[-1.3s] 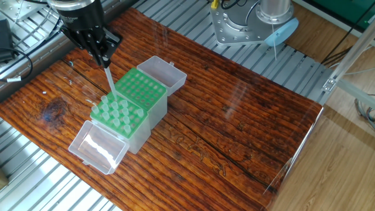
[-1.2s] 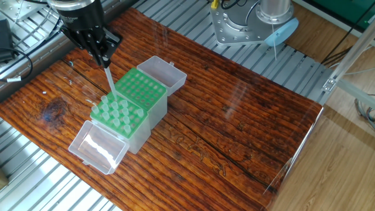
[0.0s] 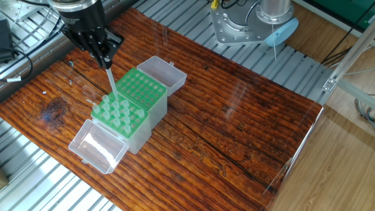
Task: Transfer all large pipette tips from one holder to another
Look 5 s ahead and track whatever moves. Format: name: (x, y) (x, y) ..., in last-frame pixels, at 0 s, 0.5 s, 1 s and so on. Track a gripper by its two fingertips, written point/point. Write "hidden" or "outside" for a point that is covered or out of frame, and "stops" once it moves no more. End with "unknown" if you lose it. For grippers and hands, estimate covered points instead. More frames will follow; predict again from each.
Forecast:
large clear pipette tip: (113, 85) (114, 85) (114, 86) (114, 86) (120, 108) stops
gripper: (111, 65)/(104, 63) (113, 65)/(105, 63) (114, 66)/(105, 63) (114, 66)/(105, 64) (113, 67)/(100, 64) (113, 67)/(100, 64) (115, 67)/(104, 64) (120, 61)/(114, 60) (117, 65)/(116, 65) (108, 74)/(107, 74) (99, 74)/(98, 74)

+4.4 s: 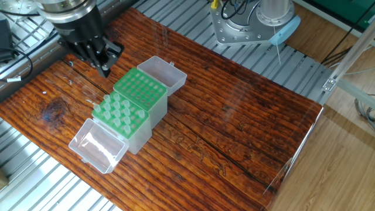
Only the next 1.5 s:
gripper: (108, 72)/(108, 72) (103, 73)/(103, 73) (93, 81)/(92, 81) (96, 84)/(96, 84)

